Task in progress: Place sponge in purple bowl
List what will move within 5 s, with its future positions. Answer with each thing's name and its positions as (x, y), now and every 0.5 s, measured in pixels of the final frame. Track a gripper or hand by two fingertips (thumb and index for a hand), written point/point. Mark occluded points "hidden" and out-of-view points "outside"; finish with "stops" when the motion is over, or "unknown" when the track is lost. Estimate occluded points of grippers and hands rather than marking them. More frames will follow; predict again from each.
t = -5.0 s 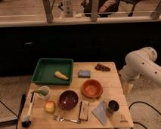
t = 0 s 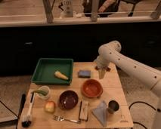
orange bowl: (92, 89) (92, 88) (92, 88) (92, 87) (93, 87) (93, 86) (93, 86) (93, 86) (93, 85) stops
human hand: (98, 11)/(99, 13) (96, 11)/(97, 13) (94, 11)/(94, 13) (92, 12)/(92, 14) (90, 12)/(89, 14) (88, 13)/(87, 15) (85, 13)/(84, 15) (83, 14)/(82, 16) (81, 14)/(80, 16) (79, 15)/(77, 17) (77, 15)/(75, 17)
robot's right gripper: (100, 79)/(95, 64) (99, 78)/(93, 65) (98, 78)/(92, 65) (97, 79)/(90, 66) (95, 79)/(88, 66) (94, 79)/(86, 67) (93, 79)/(85, 68) (93, 79)/(85, 68) (93, 80)/(85, 69) (94, 80)/(86, 70) (94, 81)/(86, 70)

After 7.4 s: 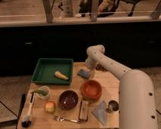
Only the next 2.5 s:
human hand: outside (102, 11)/(103, 13) (99, 13)/(100, 15) (98, 13)/(100, 16) stops
robot's right gripper: (91, 79)/(82, 68) (89, 79)/(80, 69) (88, 80)/(82, 68) (88, 80)/(83, 68) (88, 79)/(85, 70) (86, 76)/(86, 74)

